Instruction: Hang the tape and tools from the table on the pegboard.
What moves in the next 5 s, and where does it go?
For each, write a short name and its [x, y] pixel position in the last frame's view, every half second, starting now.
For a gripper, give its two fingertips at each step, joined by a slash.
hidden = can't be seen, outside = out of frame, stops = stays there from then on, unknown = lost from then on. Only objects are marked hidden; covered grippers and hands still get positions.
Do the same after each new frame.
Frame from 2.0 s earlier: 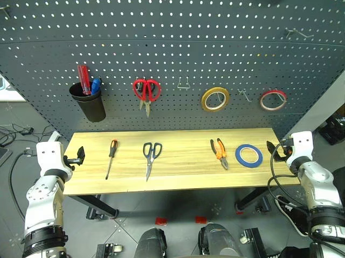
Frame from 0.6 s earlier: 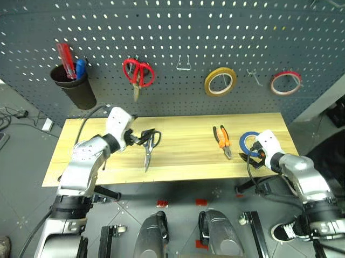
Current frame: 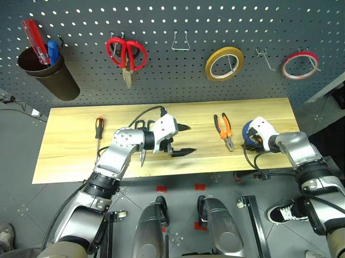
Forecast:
blue tape roll: [257, 133] [265, 132] [279, 76] [264, 68] [261, 69] [263, 68] [257, 69] [266, 70] [271, 71] stops
orange-handled pliers: [224, 132] [227, 132] [224, 131] [223, 131] [223, 131] [223, 131] [213, 104] [189, 40] [179, 15] [185, 18] [191, 19]
blue-handled scissors: [144, 139] [147, 139] [144, 139] [143, 139] [143, 139] [143, 139] [144, 139] [147, 138] [148, 137] [150, 136] [152, 135]
black and orange screwdriver: [99, 138] [101, 136] [98, 138] [97, 139] [97, 139] [97, 139] [98, 138] [100, 136] [101, 134] [104, 133] [107, 132]
left gripper: [197, 149]/[191, 128] [202, 144]/[196, 121] [216, 117]/[206, 93] [198, 122]/[188, 100] [179, 132]/[171, 112] [174, 134]/[167, 114] [171, 128]/[160, 109] [166, 107]/[148, 91] [168, 92]/[147, 77] [170, 90]/[150, 76] [169, 92]/[147, 80]
right gripper: [241, 145]/[255, 133] [256, 141]/[260, 138] [258, 93]/[265, 90] [237, 108]/[255, 98] [220, 122]/[241, 114] [213, 114]/[226, 113] [207, 99]/[214, 97] [182, 45]/[192, 41] [171, 23]/[182, 19] [175, 22]/[192, 15] [179, 24]/[204, 15]

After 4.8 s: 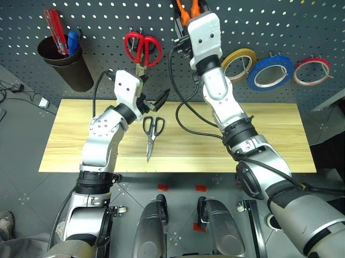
blue tape roll: [270, 73] [270, 73] [271, 73] [278, 73] [278, 73] [277, 73] [271, 72] [268, 71] [269, 71] [272, 71] [263, 70]
orange-handled pliers: [190, 17] [193, 23] [197, 28] [199, 31] [201, 32] [201, 32] [197, 31] [195, 31] [194, 31] [193, 31] [190, 31]
blue-handled scissors: [152, 135] [152, 135] [152, 135] [151, 135] [152, 135] [150, 134] [151, 119] [144, 87] [136, 69] [135, 65] [133, 62]
left gripper: [170, 89]/[148, 75] [167, 97]/[145, 87] [164, 106]/[142, 98] [155, 132]/[132, 127] [159, 138]/[139, 134] [153, 139]/[144, 138] [149, 127]/[146, 126] [141, 98]/[137, 97] [134, 82]/[130, 81] [138, 84]/[125, 82] [143, 127]/[118, 124]
right gripper: [177, 17]/[202, 6] [181, 36]/[206, 28] [185, 56]/[211, 50] [177, 98]/[202, 88] [171, 126]/[190, 113] [172, 134]/[189, 121] [176, 125]/[196, 109] [179, 110]/[202, 90] [180, 98]/[204, 78] [179, 94]/[204, 74] [175, 119]/[198, 103]

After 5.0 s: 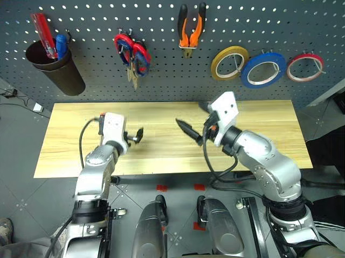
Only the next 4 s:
blue tape roll: [263, 70] [267, 66] [268, 63] [266, 62] [263, 70] [261, 84] [256, 92] [253, 93] [250, 95]
orange-handled pliers: [190, 31] [189, 24] [188, 21] [182, 20] [183, 30] [190, 49] [194, 60] [193, 63] [188, 66]
blue-handled scissors: [133, 62] [129, 59] [126, 58] [120, 58] [124, 65] [137, 76] [145, 83] [146, 85] [143, 88]
black and orange screwdriver: [101, 134] [98, 133] [96, 132] [99, 137] [83, 105] [53, 45] [47, 18] [64, 48] [80, 76]
left gripper: [143, 127]/[118, 124] [116, 125]/[95, 123] [103, 126]/[91, 125] [105, 132]/[100, 130] [86, 99]/[82, 97] [52, 37]/[46, 36] [46, 6]/[37, 6] [63, 25]/[42, 23] [88, 57]/[58, 54]
right gripper: [175, 119]/[198, 103] [149, 130]/[172, 113] [139, 134]/[161, 116] [143, 135]/[162, 113] [146, 126]/[163, 101] [147, 110]/[164, 83] [146, 100]/[163, 72] [147, 100]/[164, 72] [165, 107]/[183, 84]

